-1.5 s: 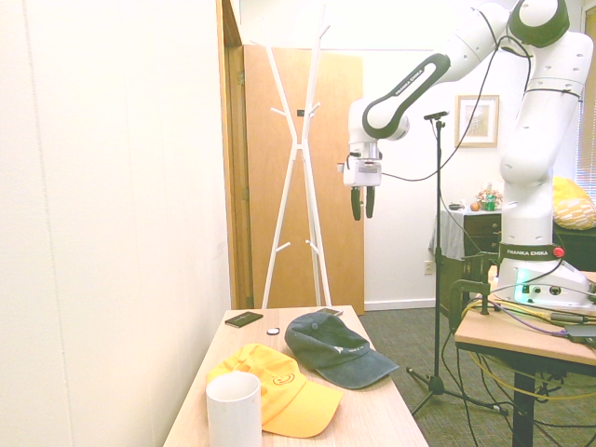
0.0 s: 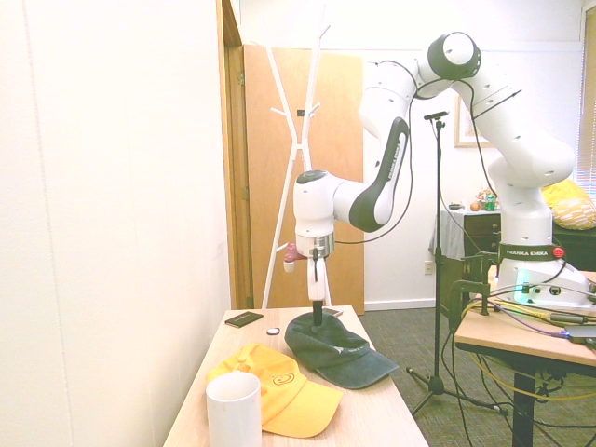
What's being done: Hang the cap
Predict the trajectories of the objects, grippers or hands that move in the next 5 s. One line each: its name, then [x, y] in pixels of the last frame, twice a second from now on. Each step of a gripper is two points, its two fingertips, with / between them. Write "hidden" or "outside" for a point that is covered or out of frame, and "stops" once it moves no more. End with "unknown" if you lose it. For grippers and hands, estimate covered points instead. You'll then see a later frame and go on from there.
dark teal baseball cap: [339, 351] [339, 351] [339, 350] [336, 347] [331, 340] [329, 347] stops
robot gripper: [318, 322]/[318, 328] [315, 321]/[316, 325] [316, 322]/[316, 324] [314, 319]/[314, 321] [308, 300]/[308, 302] [309, 293]/[308, 295] [308, 299]/[307, 302] [306, 305]/[305, 309] [302, 317]/[301, 322] [305, 322]/[304, 326] [310, 324]/[310, 328]

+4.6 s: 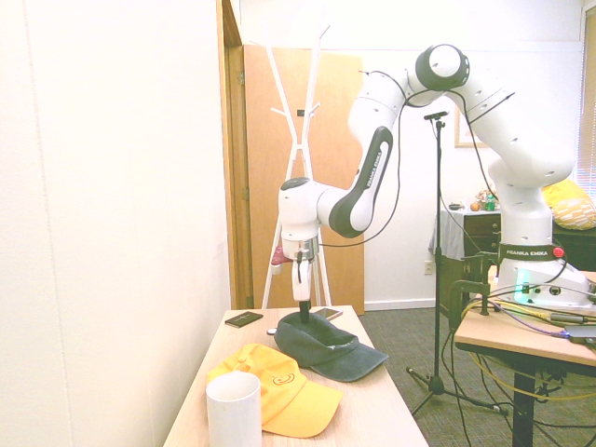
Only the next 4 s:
dark teal baseball cap: [329, 347] [329, 347] [326, 277] [324, 206] [326, 150] [337, 114] [332, 122] [322, 142] [318, 145]
robot gripper: [305, 322]/[305, 327] [311, 325]/[311, 328] [316, 255]/[315, 258] [320, 185]/[320, 188] [325, 129]/[324, 131] [328, 92]/[327, 94] [323, 100]/[322, 102] [315, 120]/[314, 122] [310, 122]/[316, 125]

